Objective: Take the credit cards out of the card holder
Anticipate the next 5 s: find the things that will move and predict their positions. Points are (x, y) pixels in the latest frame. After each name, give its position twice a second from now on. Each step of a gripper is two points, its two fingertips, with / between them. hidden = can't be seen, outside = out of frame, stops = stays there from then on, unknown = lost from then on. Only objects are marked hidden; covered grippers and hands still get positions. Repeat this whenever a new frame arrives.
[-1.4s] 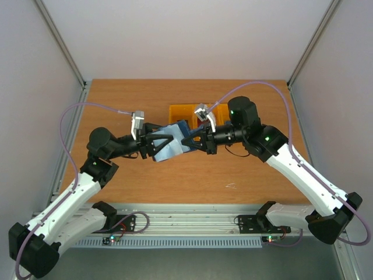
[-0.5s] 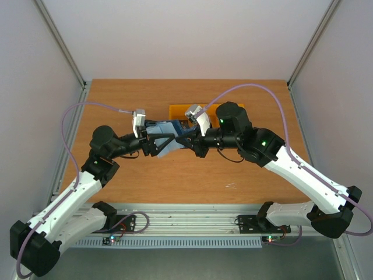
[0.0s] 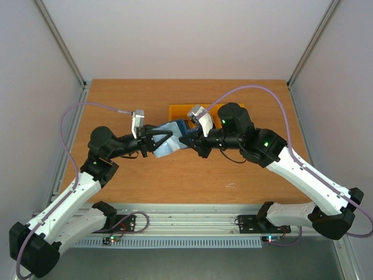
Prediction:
blue card holder: (171, 136) (171, 136) (171, 136) (171, 135) (172, 133) (178, 126) (184, 130) (177, 136) (175, 137) (174, 134) (173, 132)
black VIP card with plain back: hidden hidden hidden hidden hidden (184, 125) (190, 129) (183, 135) (183, 137) (181, 135) (180, 134)
robot's left gripper: (171, 130)/(171, 132) (172, 131)/(172, 133) (172, 131)/(172, 133) (171, 131)/(172, 132) (171, 131)/(172, 132) (160, 121)/(171, 127) (156, 123)/(169, 127) (167, 127)/(173, 142) (171, 138)/(172, 146) (172, 141)/(172, 142) (171, 139)/(171, 139)
robot's right gripper: (179, 140)/(180, 139) (188, 142)/(190, 136) (187, 140)/(188, 138) (184, 139)/(186, 136) (178, 140)/(179, 138) (189, 127)/(189, 127) (192, 135)/(192, 134) (190, 138)/(190, 138) (190, 143)/(190, 143) (192, 145)/(194, 135) (191, 141)/(194, 131)

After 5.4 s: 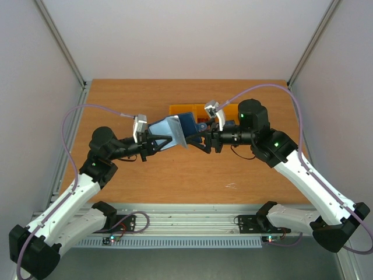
blue card holder: (173, 130) (173, 130) (173, 130) (172, 130) (178, 128) (184, 126) (176, 129) (169, 127) (166, 125) (173, 127) (174, 128)
black VIP card: hidden hidden (167, 135) (167, 134) (173, 132) (179, 130) (170, 135) (161, 132) (158, 131) (165, 134) (167, 136)
robot's left gripper: (171, 137)/(171, 137) (171, 137)/(171, 137) (171, 137)/(171, 137) (171, 136)/(171, 137) (170, 136)/(171, 136) (171, 131)/(172, 148) (169, 130)/(172, 139) (166, 128)/(166, 129) (159, 133)/(160, 133) (167, 134)/(167, 135) (168, 138)/(168, 139)
robot's right gripper: (187, 143)/(191, 129) (188, 140)/(190, 134) (184, 143)/(188, 131) (176, 150)/(183, 129) (182, 132)/(182, 132) (195, 130)/(195, 130) (187, 137)/(187, 137) (199, 129)/(204, 123) (169, 145)/(170, 140) (175, 137)/(177, 132) (176, 138)/(176, 137)

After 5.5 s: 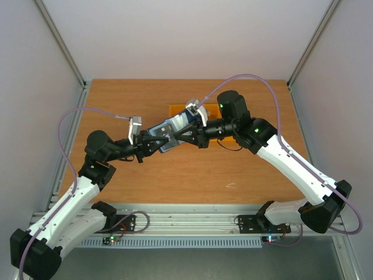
blue card holder: (174, 128) (176, 130) (178, 131) (180, 132) (183, 133) (186, 132) (187, 132) (183, 127) (181, 123) (179, 121) (179, 120)
black VIP card: (167, 136) (169, 137) (172, 138) (176, 140) (180, 141) (185, 140) (186, 139) (179, 134) (176, 129) (175, 126) (174, 125)
robot's left gripper: (168, 138)/(168, 139) (169, 139)/(169, 142) (169, 139)/(169, 143) (169, 139)/(169, 143) (169, 139)/(169, 142) (169, 138)/(170, 139) (170, 138)/(170, 138) (168, 136)/(168, 136) (168, 135)/(168, 135) (165, 129)/(166, 129) (165, 128)/(165, 129)
robot's right gripper: (175, 137)/(175, 137) (176, 139)/(176, 139) (182, 138)/(182, 138) (185, 140)/(185, 140) (189, 141)/(189, 141) (193, 141)/(193, 141) (196, 142)/(196, 142) (186, 132)/(186, 130) (181, 129)/(183, 123) (196, 130)/(198, 119) (191, 123)/(192, 116)

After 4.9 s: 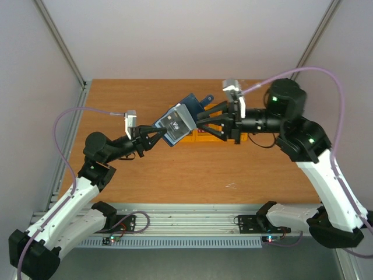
blue card holder: (179, 120) (179, 120) (180, 120) (179, 120) (179, 120) (178, 121) (179, 123) (160, 114) (139, 119) stops
black VIP card: (174, 125) (175, 126) (175, 126) (175, 126) (174, 127) (174, 127) (185, 126) (204, 107) (185, 110) (183, 119) (183, 127)
robot's left gripper: (165, 128)/(165, 128) (165, 129)/(165, 129) (165, 129)/(166, 130) (166, 130)/(166, 130) (165, 129)/(165, 129) (165, 129)/(165, 129) (165, 130)/(166, 131) (151, 122)/(152, 122) (134, 126)/(134, 126) stops
robot's right gripper: (196, 125)/(196, 116) (181, 120)/(182, 116) (183, 123)/(185, 119) (183, 125)/(184, 122) (179, 126)/(179, 126) (179, 127)/(179, 127) (192, 126)/(192, 126) (208, 109)/(208, 109) (188, 107)/(188, 107) (182, 118)/(182, 118) (181, 123)/(184, 122)

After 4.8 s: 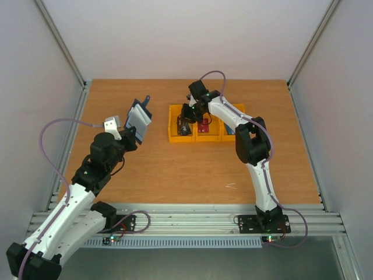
blue card holder: (138, 121) (147, 119) (163, 114) (169, 119) (170, 120) (167, 120) (153, 120) (152, 123) (158, 128) (171, 134) (176, 139)
black VIP card with plain back: hidden hidden hidden (165, 126) (167, 127) (167, 128) hidden (150, 126) (152, 137) (166, 142) (171, 148)
robot's left gripper: (133, 128)/(133, 128) (135, 128)/(135, 127) (153, 123)/(153, 123) (160, 127)/(160, 128) (161, 128)/(161, 128) (162, 130)/(162, 130) (142, 129)/(142, 129) (136, 132)/(136, 133) (148, 133)/(148, 133) (161, 142)/(162, 142) (164, 147)/(164, 147)
robot's right gripper: (181, 121)/(181, 121) (184, 116)/(190, 114) (165, 131)/(169, 117) (165, 133)/(172, 113) (170, 126)/(173, 119) (184, 119)/(188, 114) (187, 129)/(192, 122) (151, 137)/(154, 130) (150, 132)/(153, 127) (174, 132)/(175, 127) (178, 147)/(178, 140)

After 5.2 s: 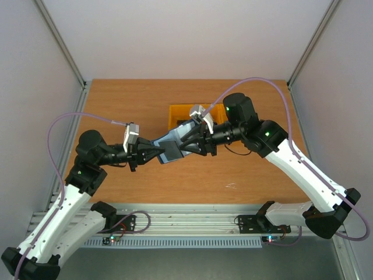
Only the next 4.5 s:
blue card holder: (177, 141) (176, 140) (176, 141) (176, 139) (175, 137) (174, 137) (174, 138) (171, 132) (147, 125) (125, 123)
black VIP card with plain back: (171, 150) (171, 147) (171, 146) (172, 145) (172, 143) (170, 142) (172, 142) (185, 131) (187, 116) (181, 111)
robot's left gripper: (164, 147)/(164, 148) (164, 145)/(164, 146) (163, 142)/(164, 147) (164, 145)/(164, 145) (163, 144)/(163, 145) (163, 144)/(163, 144) (163, 143)/(163, 143) (163, 141)/(163, 141) (149, 132)/(149, 132) (121, 133)/(121, 133)
robot's right gripper: (181, 150)/(181, 141) (179, 148)/(179, 142) (177, 144)/(177, 144) (179, 144)/(179, 142) (180, 141)/(181, 139) (174, 142)/(175, 138) (176, 142)/(176, 142) (183, 137)/(183, 137) (194, 114)/(194, 114) (183, 111)/(183, 111)

